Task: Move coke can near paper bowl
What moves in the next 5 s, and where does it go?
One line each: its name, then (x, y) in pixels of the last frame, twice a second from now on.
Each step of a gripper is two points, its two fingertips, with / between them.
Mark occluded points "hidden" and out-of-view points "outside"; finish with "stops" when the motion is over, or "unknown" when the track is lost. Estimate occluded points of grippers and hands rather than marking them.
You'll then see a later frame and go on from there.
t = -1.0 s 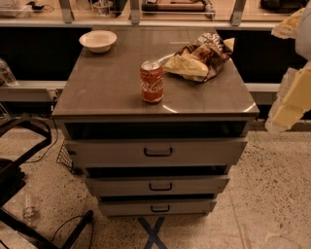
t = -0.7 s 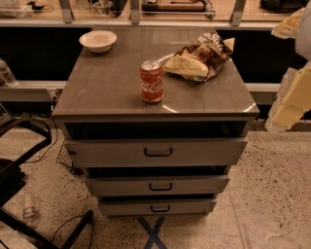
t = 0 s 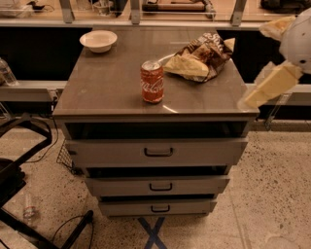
red coke can: (152, 82) (152, 82) (152, 82) (152, 82) (152, 82) (152, 82) (150, 83) (145, 85) (144, 85) (139, 64) (134, 43)
robot gripper: (242, 106)/(261, 29) (208, 84)/(236, 24) (183, 67)/(213, 21) (177, 72)/(207, 27) (164, 87)/(192, 43) (150, 94)/(175, 57) (135, 94)/(156, 68) (135, 90)/(142, 71) (134, 90)/(140, 71) (129, 70)/(136, 50) (124, 48)/(132, 32)

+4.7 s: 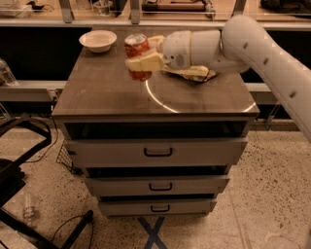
red coke can: (138, 57) (133, 37) (127, 16) (125, 3) (128, 5) (137, 10) (137, 18) (133, 30) (130, 34) stops
robot gripper: (128, 63)/(135, 43) (121, 41)/(130, 27) (115, 18)/(125, 11) (112, 3)/(124, 0) (115, 4)/(128, 0) (124, 8)/(139, 0) (125, 17)/(140, 8) (122, 28)/(137, 20) (119, 32)/(134, 24) (116, 33)/(135, 24) (110, 35)/(138, 22)

